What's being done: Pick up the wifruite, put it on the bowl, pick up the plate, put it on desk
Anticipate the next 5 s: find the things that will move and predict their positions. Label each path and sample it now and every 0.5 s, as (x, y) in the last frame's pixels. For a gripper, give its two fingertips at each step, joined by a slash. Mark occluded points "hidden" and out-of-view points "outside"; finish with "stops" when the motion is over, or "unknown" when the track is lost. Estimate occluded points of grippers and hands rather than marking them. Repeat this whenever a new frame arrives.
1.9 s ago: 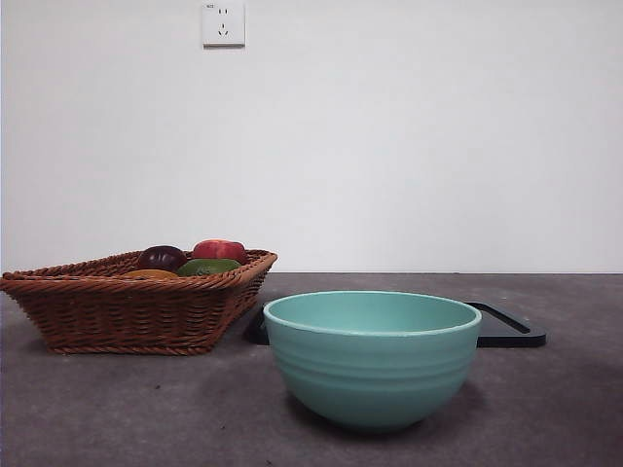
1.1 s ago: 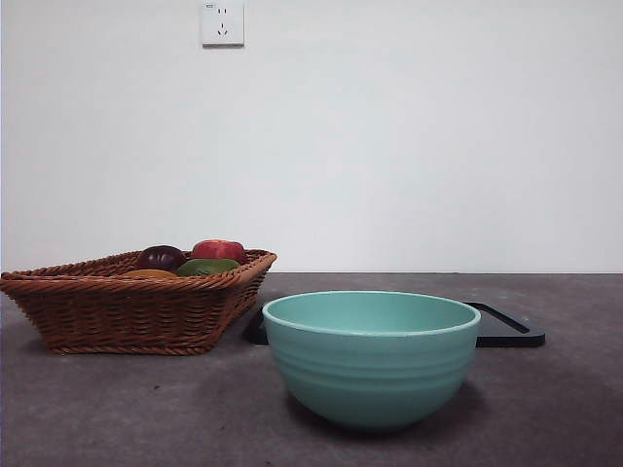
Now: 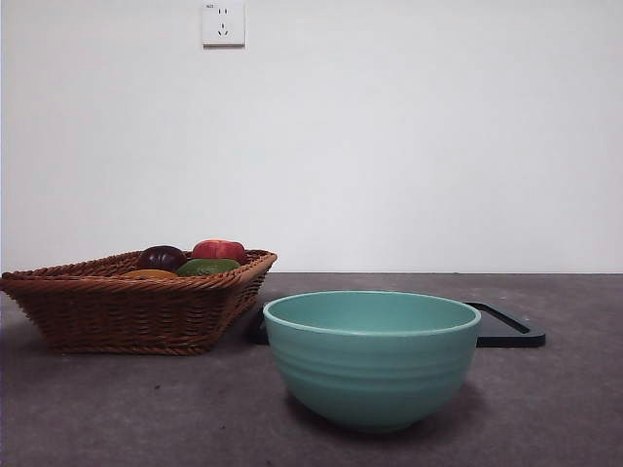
brown kiwi fruit: (149, 291) (149, 291) (149, 291) (149, 291) (149, 291) (149, 291) (149, 291) (149, 291) (149, 291) (148, 291) (160, 223)
left gripper: outside outside outside outside outside (22, 54)/(83, 0) (77, 109)/(145, 64) (111, 194)/(181, 173) (122, 258)/(187, 250) (124, 275)/(178, 273) (134, 216)/(192, 219)

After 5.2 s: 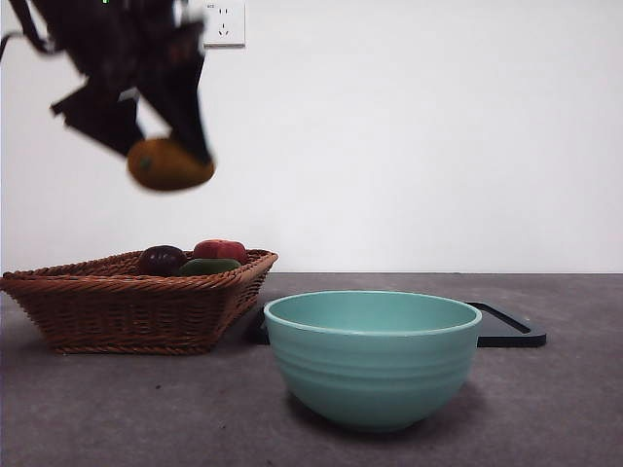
brown kiwi fruit: (170, 164) (322, 125) (370, 320) (371, 361) (376, 364) (376, 364) (376, 364) (376, 364) (376, 364) (375, 363) hidden
teal bowl: (372, 358) (372, 358) (372, 358) (367, 356) (372, 358) (372, 358) (372, 358) (372, 358) (372, 358) (370, 357) (357, 297)
left gripper: (141, 159)/(208, 163) (283, 128)/(373, 117) (341, 315)/(419, 332) (344, 348)/(425, 359) (308, 153)/(387, 121) (150, 54)/(218, 3) (5, 50)/(63, 0) (10, 55)/(65, 0) (17, 52)/(69, 0) stops
right gripper: outside outside outside outside outside outside outside outside (457, 194)/(520, 241) (417, 302)/(451, 313) (410, 264)/(422, 268)

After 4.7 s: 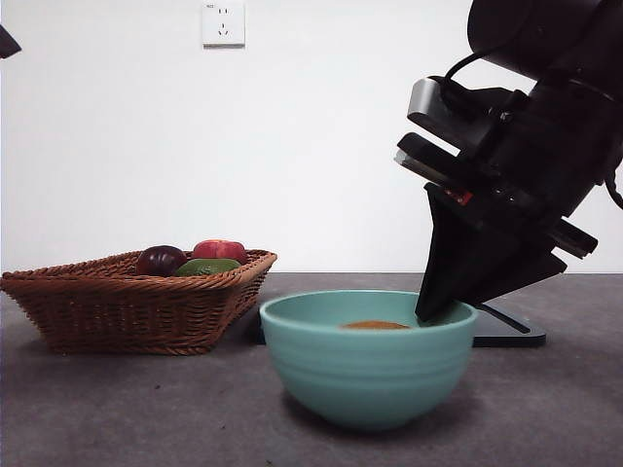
teal bowl: (368, 356) (349, 246) (374, 258) (375, 295) stops
left gripper: (19, 52)/(70, 0) (19, 52)/(70, 0) (19, 52)/(70, 0) (19, 52)/(70, 0) (20, 51)/(71, 0) (21, 50)/(73, 0) (24, 49)/(76, 0) (84, 31)/(135, 0) (230, 78)/(277, 32) (326, 187)/(372, 164) (358, 266)/(401, 262)
right gripper: (421, 317)/(434, 320) (401, 220)/(411, 225) (415, 238)/(422, 242) (412, 263)/(423, 267) (436, 129)/(471, 143) (515, 53)/(553, 84) (538, 97)/(574, 126) (538, 97)/(574, 126) (555, 65)/(587, 103) (607, 11)/(618, 52) (619, 5)/(621, 45)

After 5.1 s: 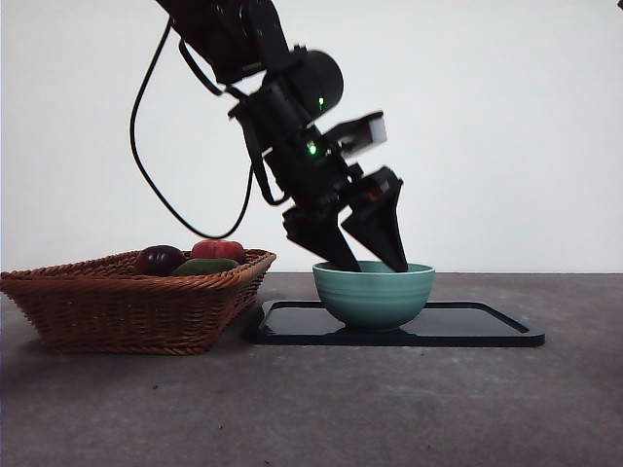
brown kiwi fruit: hidden hidden hidden (367, 135) (223, 10) (147, 102) (135, 242) (145, 290) (150, 285) stops
left gripper: (361, 275)/(404, 272) (362, 289)/(402, 286) (368, 295)/(398, 291) (355, 157)/(396, 154) (204, 0)/(253, 0) (123, 89)/(185, 98) (118, 228)/(171, 235) (129, 277)/(177, 279) (121, 239)/(180, 234) (91, 109)/(147, 75) (68, 54)/(123, 0)

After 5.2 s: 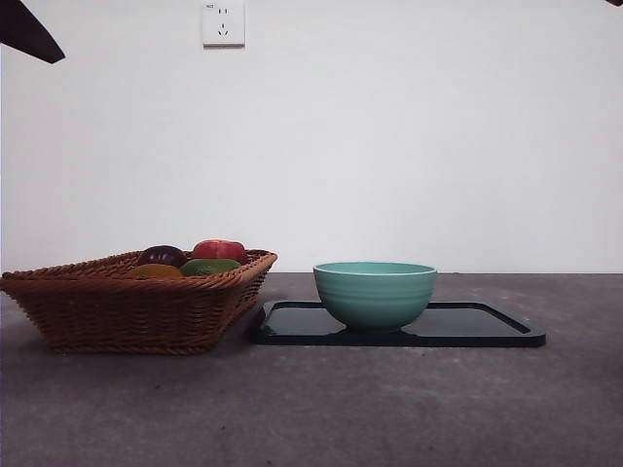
teal bowl: (375, 295) (375, 295) (375, 295) (375, 295) (375, 282) (410, 109) (405, 174) (385, 324) (376, 359) stops
left gripper: (60, 59)/(117, 0) (65, 55)/(121, 0) (73, 46)/(126, 0) stops
right gripper: (612, 3)/(621, 49) (524, 16)/(575, 60) (455, 131)/(506, 148) (409, 252)/(456, 263) (412, 259)/(430, 264) (459, 93)/(469, 99) (458, 151)/(469, 157) (439, 290)/(452, 295) (422, 319)/(455, 323) (414, 103)/(472, 131) (516, 0)/(575, 30)

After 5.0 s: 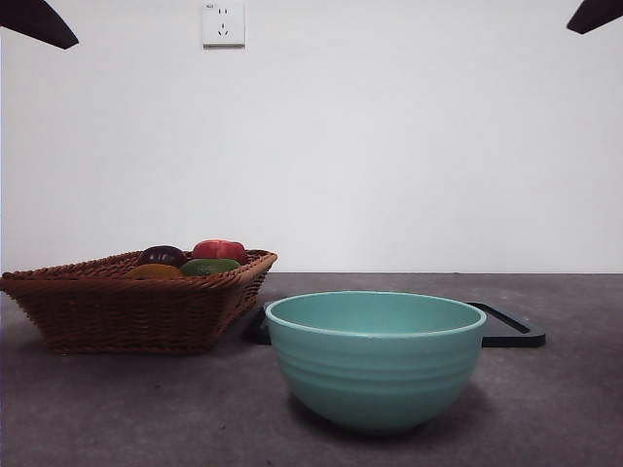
left gripper: (74, 46)/(128, 0) (77, 34)/(131, 0) (84, 12)/(137, 0) (86, 10)/(138, 0) (86, 10)/(138, 0) outside outside outside outside outside outside
right gripper: (516, 0)/(574, 30) (514, 0)/(573, 21) (505, 0)/(565, 1) (504, 0)/(564, 0) outside outside outside outside outside outside outside

